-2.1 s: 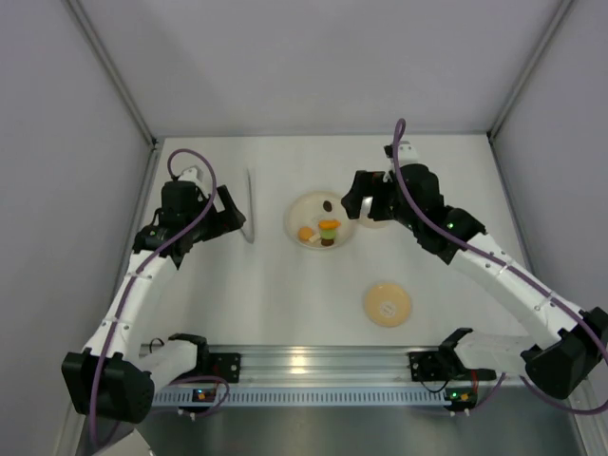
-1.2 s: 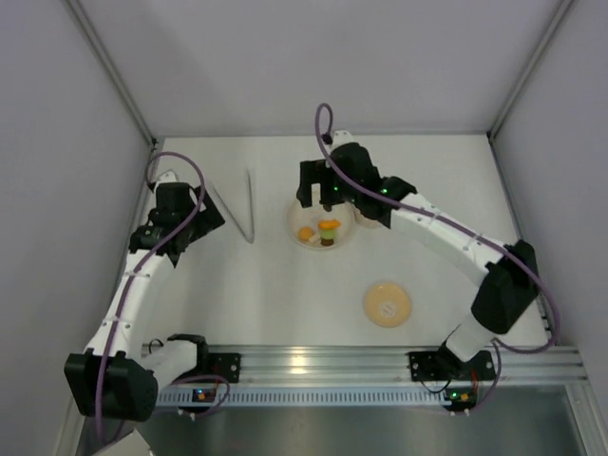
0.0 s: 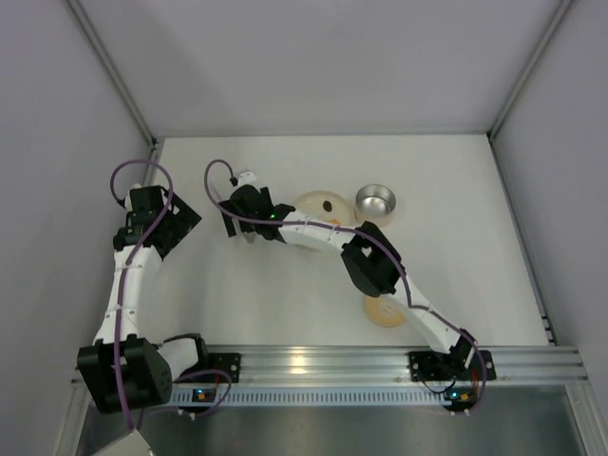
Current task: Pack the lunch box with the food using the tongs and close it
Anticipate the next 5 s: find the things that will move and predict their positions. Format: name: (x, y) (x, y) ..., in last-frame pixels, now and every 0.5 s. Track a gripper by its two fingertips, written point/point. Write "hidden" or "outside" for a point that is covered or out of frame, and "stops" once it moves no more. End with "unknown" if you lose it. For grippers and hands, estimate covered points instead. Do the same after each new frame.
metal tongs: (238, 207) (244, 210) (256, 222) (259, 244) (256, 240) (256, 240) (256, 240) (256, 240) (256, 240) (256, 241) (264, 239)
right gripper: (231, 235)/(266, 193) (240, 237)/(266, 203) (255, 247)/(272, 224) (264, 273)/(283, 243) (259, 273)/(280, 228) (258, 274)/(279, 226) (257, 274)/(280, 224) (257, 273)/(283, 221) (263, 277)/(287, 227) (264, 278)/(287, 230) (269, 272)/(289, 231)

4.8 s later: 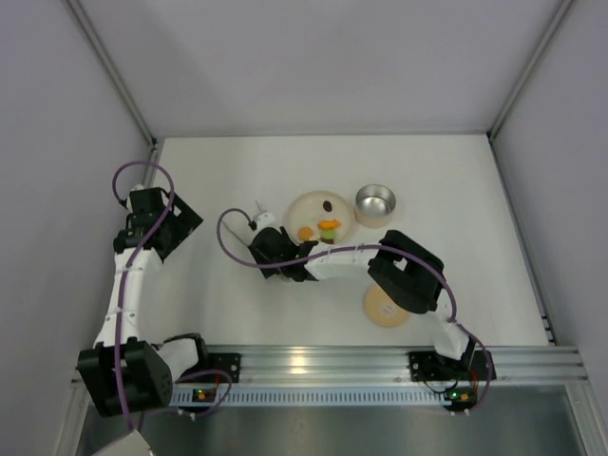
metal tongs: (257, 241) (276, 235) (298, 219) (333, 212) (339, 220) (340, 221) (345, 214) (363, 197) (380, 209) (385, 213) (385, 213)
dark oval food piece: (328, 206) (328, 206) hidden hidden hidden hidden hidden (350, 170) (368, 184) (374, 188) hidden
right gripper: (264, 276)/(284, 232) (280, 265)/(298, 229) (300, 252)/(321, 220) (331, 242)/(353, 221) (338, 243)/(357, 231) (340, 242)/(356, 232) (346, 237)/(361, 227) (366, 225)/(381, 218) (379, 235)/(395, 227) (383, 237)/(399, 230) (381, 237)/(400, 230)

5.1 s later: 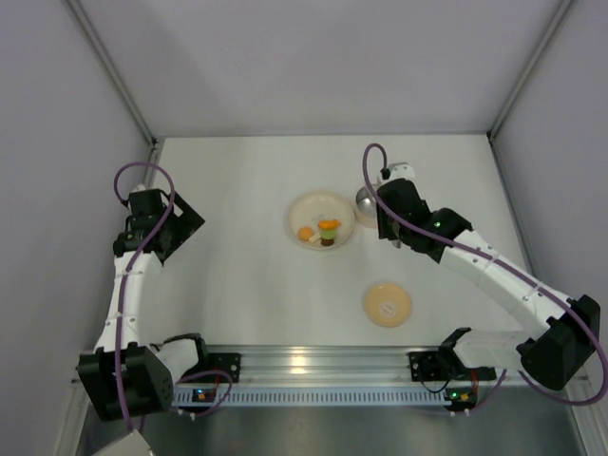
metal tongs: (385, 213) (369, 218) (346, 231) (342, 236) (340, 235) (340, 228) (347, 221) (366, 207) (380, 209) (383, 208) (374, 213)
orange fish-shaped food piece: (329, 224) (329, 224) (329, 224) (328, 224) (326, 222) (326, 213) (331, 205) (353, 185) (369, 189) (375, 200) hidden
right gripper: (381, 237)/(400, 230) (372, 245)/(389, 233) (352, 256)/(370, 242) (348, 259)/(363, 246) (346, 257)/(361, 246) (345, 250)/(360, 239) (350, 244)/(365, 234) (369, 233)/(384, 224) (381, 235)/(397, 226) (383, 236)/(402, 226) (378, 239)/(396, 229)

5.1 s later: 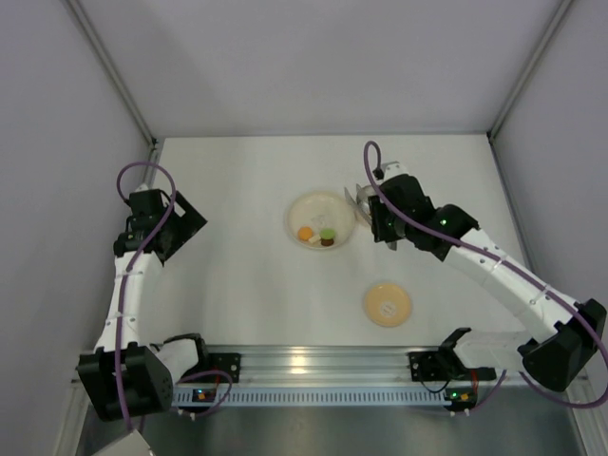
metal tongs: (371, 215) (350, 237) (351, 247) (349, 249) (347, 248) (346, 243) (358, 228) (383, 212) (387, 214) (369, 224) (340, 243)
green round food piece: (328, 234) (328, 234) (328, 234) (328, 233) (328, 231) (329, 225) (342, 208) (369, 188) (371, 197) (367, 205) hidden
right gripper: (376, 240)/(394, 230) (360, 262)/(375, 247) (358, 270)/(372, 254) (355, 270)/(369, 257) (354, 268)/(367, 256) (354, 263)/(367, 252) (365, 251)/(379, 240) (386, 237)/(402, 228) (388, 239)/(405, 229) (373, 249)/(389, 237) (349, 267)/(362, 252)

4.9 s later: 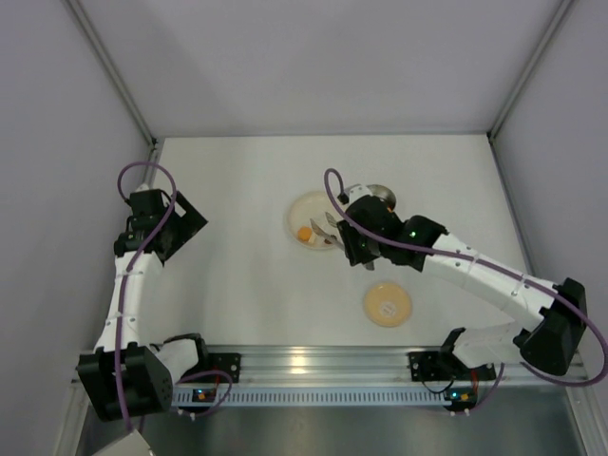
metal tongs: (343, 239) (333, 252) (331, 254) (335, 250) (342, 234) (376, 208) (384, 209) (370, 216) (352, 239) (348, 250) (348, 245)
small white food piece: (313, 237) (313, 237) (313, 237) (317, 234) (326, 218) (364, 188) (372, 191) hidden hidden hidden hidden
right gripper: (352, 264)/(366, 250) (340, 274)/(354, 258) (337, 275)/(350, 261) (343, 269)/(354, 259) (348, 255)/(361, 246) (379, 231)/(393, 223) (386, 232)/(401, 225) (376, 241)/(394, 230) (359, 261)/(374, 248) (355, 270)/(368, 257) (356, 265)/(368, 255)

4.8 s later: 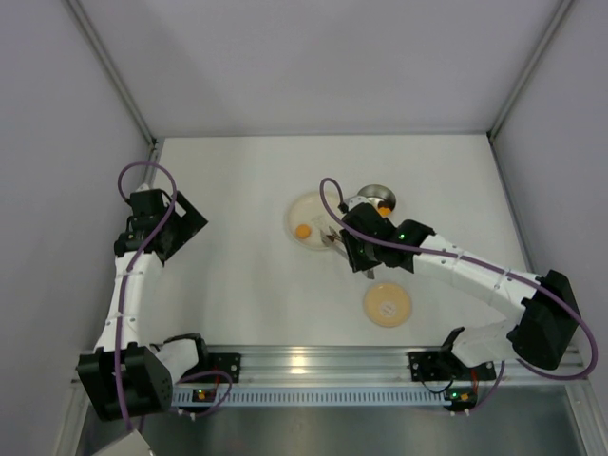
metal tongs: (347, 251) (351, 233) (382, 210) (382, 211) (356, 223) (324, 239) (322, 241) (321, 242) (333, 228) (367, 201) (378, 207)
brown oval food piece: (331, 237) (336, 218) (372, 191) hidden hidden hidden hidden hidden hidden hidden hidden
orange round food piece: (303, 231) (303, 231) (303, 231) (303, 231) (303, 231) (303, 231) (305, 231) (306, 231) (318, 214) (355, 182) (368, 189)
right gripper: (354, 271)/(367, 260) (358, 254)/(370, 244) (385, 234)/(400, 226) (384, 235)/(401, 226) (362, 247)/(377, 235) (332, 259)/(346, 245) (329, 260)/(342, 247) (329, 260)/(340, 250) (340, 248)/(353, 238) (373, 226)/(387, 217) (382, 230)/(397, 222)

